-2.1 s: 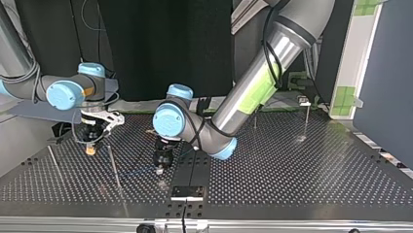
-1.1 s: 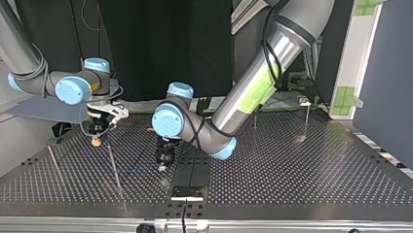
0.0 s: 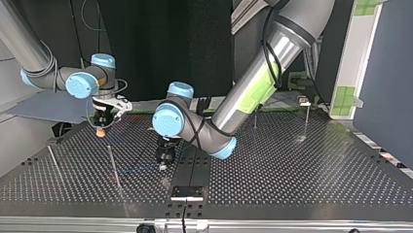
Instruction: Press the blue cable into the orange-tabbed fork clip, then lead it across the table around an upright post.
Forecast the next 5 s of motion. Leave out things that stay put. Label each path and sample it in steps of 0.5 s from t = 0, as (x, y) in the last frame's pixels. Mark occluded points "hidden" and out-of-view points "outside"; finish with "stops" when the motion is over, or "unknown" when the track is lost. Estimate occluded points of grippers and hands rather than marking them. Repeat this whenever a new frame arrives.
robot's left gripper: (163, 169) (163, 169) (164, 169) (164, 167) (164, 166) (168, 157) (169, 157) (168, 156) (167, 156) (167, 155) (166, 152)
robot's right gripper: (103, 130) (106, 128) (106, 127) (106, 127) (106, 123) (108, 122) (115, 111) (118, 103) (122, 99) stops

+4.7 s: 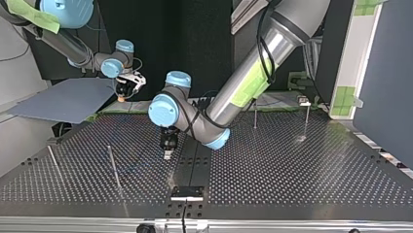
blue cable: (127, 168) (125, 165) (121, 157) (118, 152) (118, 149) (118, 147) stops
robot's left gripper: (168, 154) (161, 150) (143, 137) (140, 133) (137, 135) (134, 134) (134, 138) (147, 143) stops
robot's right gripper: (123, 97) (123, 97) (123, 97) (123, 97) (123, 97) (124, 97) (126, 97) (122, 89) (115, 91) stops

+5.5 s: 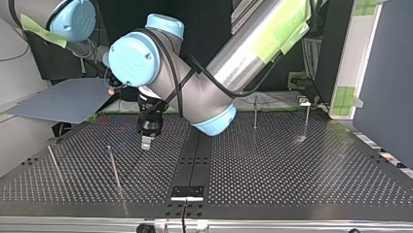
blue cable: (121, 144) (127, 135) (131, 128) (132, 126) (131, 127) (128, 130) (127, 133) (128, 132) (127, 131) (121, 131) (117, 131)
robot's left gripper: (148, 143) (148, 143) (146, 142) (146, 142) (146, 142) (147, 142) (149, 140) (151, 138) (154, 134) (149, 137) (138, 147)
robot's right gripper: (115, 91) (117, 82) (128, 69) (131, 70) (130, 82) (128, 96) (120, 111) (108, 125) (94, 135) (76, 139) (77, 125)

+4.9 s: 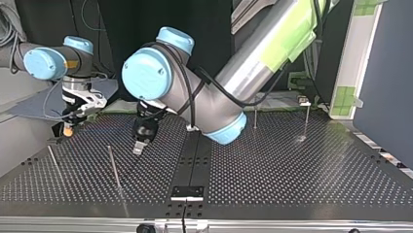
blue cable: (117, 131) (118, 127) (119, 127) (115, 129) (112, 131) (108, 133) (107, 127) stops
robot's left gripper: (140, 147) (138, 141) (145, 140) (149, 141) (133, 135) (138, 127) (132, 124) (129, 119) (125, 120) (130, 124) (138, 134)
robot's right gripper: (74, 129) (81, 123) (82, 123) (81, 124) (65, 133) (61, 135) (66, 131) (67, 130) (69, 130) stops

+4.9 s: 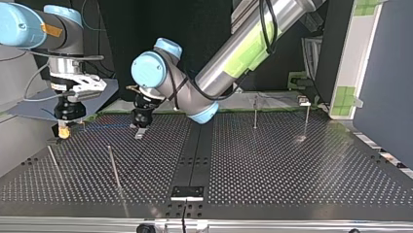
blue cable: (110, 126) (111, 132) (108, 144) (104, 157) (100, 169) (103, 177) (106, 175) (110, 172) (116, 169) (122, 168) (128, 166)
robot's left gripper: (136, 133) (143, 145) (140, 162) (135, 181) (140, 187) (147, 192) (152, 181) (154, 176) (160, 168) (160, 167) (165, 161)
robot's right gripper: (71, 130) (68, 132) (64, 136) (52, 145) (42, 157) (35, 167) (33, 167) (40, 164) (52, 160) (66, 154) (78, 151)

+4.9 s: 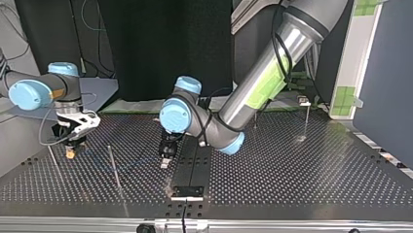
blue cable: (128, 166) (130, 163) (132, 164) (133, 164) (134, 165) (135, 167) (135, 169) stops
robot's left gripper: (165, 162) (166, 161) (167, 162) (170, 163) (169, 164) (170, 165) (170, 168) (167, 171) (169, 171) (174, 167) (178, 161)
robot's right gripper: (76, 151) (86, 145) (94, 140) (97, 137) (97, 136) (98, 133) (105, 127) (111, 115) (115, 107) (119, 100) (120, 97)

